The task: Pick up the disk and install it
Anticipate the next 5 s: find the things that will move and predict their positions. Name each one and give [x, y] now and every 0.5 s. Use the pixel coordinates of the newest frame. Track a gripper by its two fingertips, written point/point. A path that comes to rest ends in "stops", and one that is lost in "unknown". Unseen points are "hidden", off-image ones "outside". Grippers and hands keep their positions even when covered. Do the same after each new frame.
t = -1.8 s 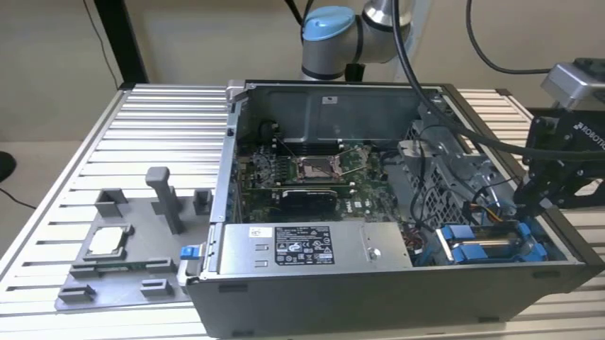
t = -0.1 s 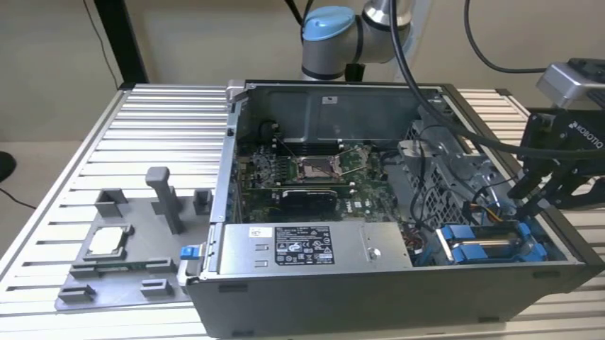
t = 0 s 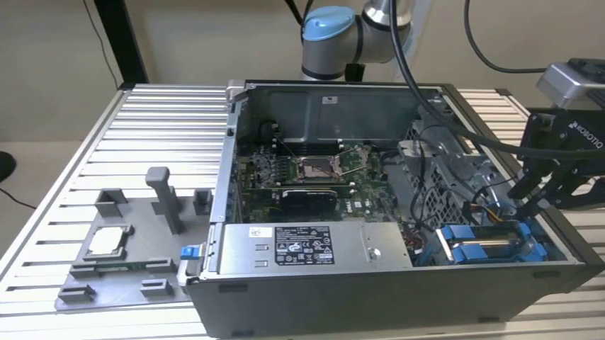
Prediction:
blue SATA cable connector: [510, 209] [510, 209] [510, 209] [510, 209] [510, 209] [510, 209] [510, 208] [510, 207] [510, 207] [502, 205] [494, 204]
gripper: [514, 170]/[553, 223] [513, 171]/[552, 224] [513, 172]/[551, 225] [513, 173]/[551, 226] [513, 173]/[551, 226] [524, 204]/[524, 204] [524, 204]/[524, 204] [523, 204]/[523, 204] [523, 203]/[523, 203] [515, 202]/[515, 202] [507, 201]/[507, 201]

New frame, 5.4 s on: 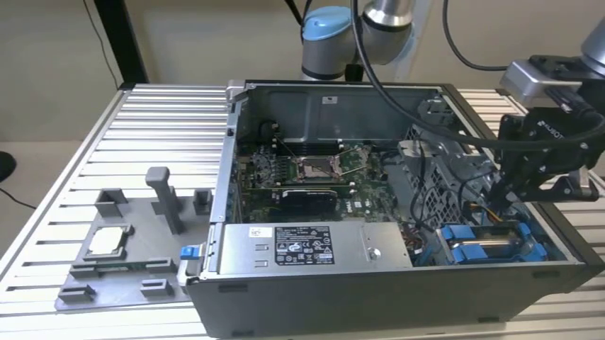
blue SATA cable connector: [488, 203] [478, 202] [474, 203] [474, 204] [474, 207] [475, 210] [475, 212] [476, 214] stops
gripper: [500, 200]/[500, 200] [492, 201]/[492, 201] [487, 202]/[487, 202] [488, 203]/[488, 203] [490, 205]/[490, 205] [491, 208]/[491, 208] [489, 211]/[489, 211] [492, 212]/[492, 212] stops

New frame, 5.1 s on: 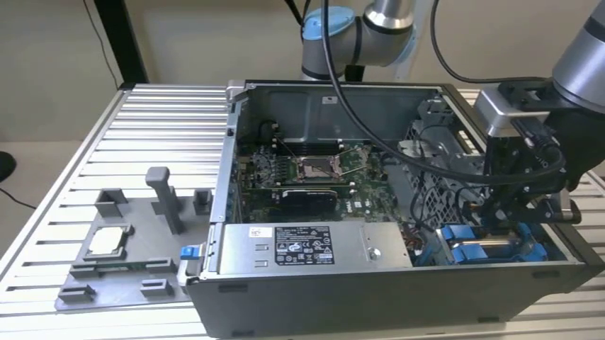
gripper: [492, 216]/[492, 216] [492, 217]/[492, 217] [493, 217]/[493, 217] [493, 218]/[493, 218] [493, 219]/[493, 219] [492, 220]/[492, 220] [492, 221]/[492, 221] [491, 222]/[491, 222] [491, 222]/[491, 222] [486, 183]/[519, 240] [494, 171]/[531, 229]

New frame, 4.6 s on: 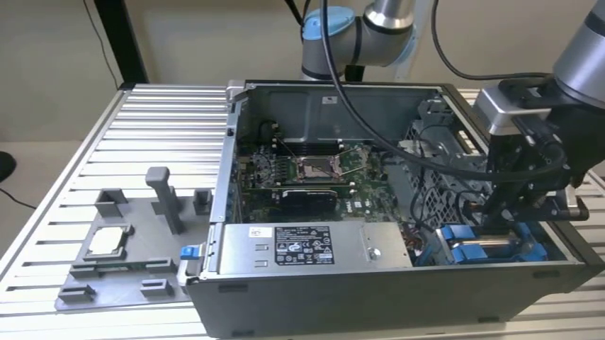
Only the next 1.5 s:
gripper: [487, 180]/[521, 238] [495, 169]/[532, 227] stops

